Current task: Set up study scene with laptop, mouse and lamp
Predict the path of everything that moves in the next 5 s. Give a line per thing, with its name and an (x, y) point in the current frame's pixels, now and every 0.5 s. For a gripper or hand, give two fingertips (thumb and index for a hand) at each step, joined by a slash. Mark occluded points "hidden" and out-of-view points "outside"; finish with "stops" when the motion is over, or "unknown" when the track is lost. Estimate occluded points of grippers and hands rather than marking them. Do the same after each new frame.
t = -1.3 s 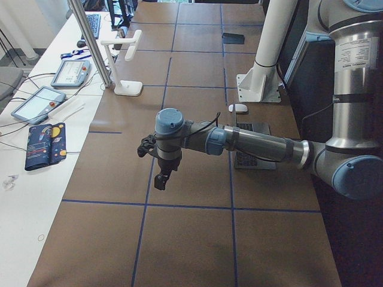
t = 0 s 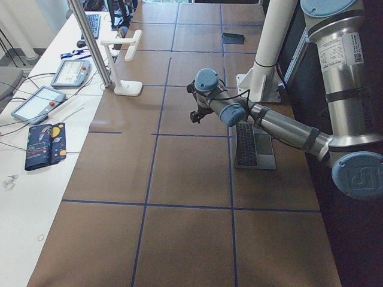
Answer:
grey laptop: (253, 144) (253, 144) (253, 144) (253, 144) (252, 143) (245, 141) (225, 136) (202, 126) (181, 114) (167, 106) (164, 102)
human hand on the left: outside outside outside outside outside (30, 11)/(29, 14) (16, 15)/(16, 19) (18, 15)/(18, 19) (23, 14)/(23, 17) (27, 14)/(26, 18) (28, 16)/(27, 19)
robot's left gripper: (199, 122)/(215, 114) (219, 116)/(237, 110) (228, 120)/(245, 115) (230, 124)/(241, 120) (232, 123)/(233, 123) (224, 121)/(225, 121) (207, 114)/(208, 114) (186, 99)/(188, 99) (163, 86)/(164, 86) (151, 77)/(152, 78) (150, 78)/(151, 78)

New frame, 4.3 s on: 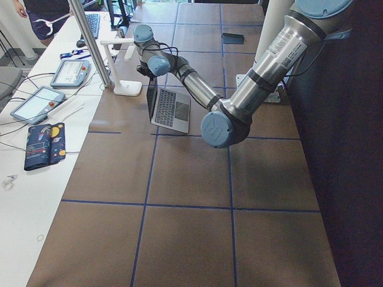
grey laptop: (168, 108) (165, 102) stops
robot's left gripper: (152, 80)/(153, 80) (150, 77)/(151, 77) (148, 78)/(152, 78) (141, 77)/(153, 76) (149, 95)/(165, 91) (173, 122)/(185, 110) (189, 138)/(196, 124) (189, 138)/(195, 123) (188, 138)/(194, 123) stops
robot's right gripper: (203, 3)/outside (203, 3)/outside (203, 3)/outside (203, 3)/outside (203, 3)/outside (202, 5)/(200, 1) (205, 13)/(204, 9) (213, 22)/(213, 18) (218, 29)/(219, 25) (222, 35)/(222, 30) (224, 37)/(224, 32)

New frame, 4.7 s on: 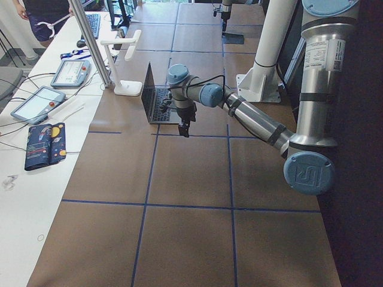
black mouse pad: (233, 38) (234, 39) (234, 39) (232, 42) (226, 48) (208, 57) (187, 67) (175, 73) (169, 77) stops
human hand on the right: (70, 13)/(72, 14) (70, 13)/(72, 15) (70, 13)/(72, 15) (63, 15)/(65, 17) (45, 20)/(48, 22) (38, 19)/(41, 22) (35, 19)/(38, 22) stops
robot's left gripper: (187, 137)/(193, 122) (187, 136)/(194, 121) (187, 136)/(194, 121) (188, 136)/(194, 122) (188, 137)/(194, 122) (188, 136)/(194, 122) (188, 136)/(194, 121) (187, 134)/(194, 119) (187, 133)/(194, 118) (187, 130)/(193, 116) (188, 124)/(196, 111)
robot's right gripper: (223, 36)/(223, 31) (224, 37)/(225, 33) (225, 38)/(225, 37) (225, 38)/(225, 38) (217, 43)/(217, 43) (200, 52)/(200, 52) (178, 62)/(178, 62) (164, 67)/(165, 66) (161, 69)/(162, 69) (164, 65)/(168, 59) (174, 41)/(175, 35)

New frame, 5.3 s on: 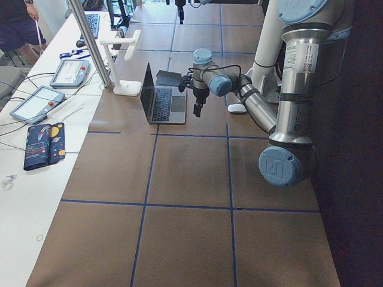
white computer mouse: (238, 108) (238, 108) (238, 108) (238, 108) (238, 108) (238, 108) (238, 107) (229, 97) (215, 85) (198, 78) (180, 73)
human hand on the left: outside outside outside outside outside outside (28, 35)/(28, 39) (32, 34)/(31, 39) (26, 43)/(25, 47) (22, 47)/(21, 51) (21, 47)/(20, 51)
human hand on the right: (35, 19)/(37, 21) (32, 20)/(34, 22) (33, 19)/(36, 22) (36, 19)/(39, 21) (40, 18)/(42, 21) (47, 17)/(49, 20) (56, 16)/(57, 19) (52, 16)/(54, 19) (48, 19)/(50, 22) outside outside
robot's left gripper: (198, 117)/(204, 104) (219, 109)/(221, 98) (235, 109)/(236, 98) (239, 112)/(239, 101) (239, 113)/(239, 103) (239, 114)/(239, 104) (239, 112)/(239, 105) (232, 104)/(232, 97) (218, 91)/(218, 83) (198, 79)/(199, 72) (178, 74)/(179, 68)
robot's right gripper: (182, 26)/(180, 19) (196, 6)/outside outside stops

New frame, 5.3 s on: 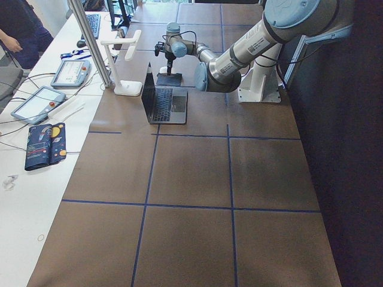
robot's left gripper: (170, 75)/(170, 69) (167, 77)/(168, 70) (167, 75)/(168, 66) (171, 79)/(173, 69) (182, 85)/(184, 74) (182, 96)/(188, 86) (172, 126)/(182, 115) (176, 163)/(186, 148) (188, 196)/(195, 176) (197, 214)/(201, 192) (200, 221)/(202, 197)

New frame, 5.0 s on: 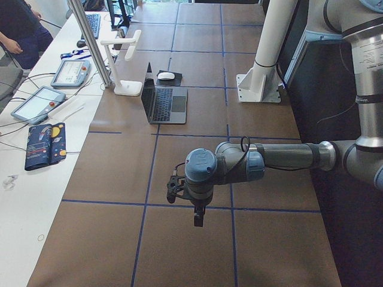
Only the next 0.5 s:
human hand on the right: (39, 17)/(41, 19) (42, 6)/(45, 8)

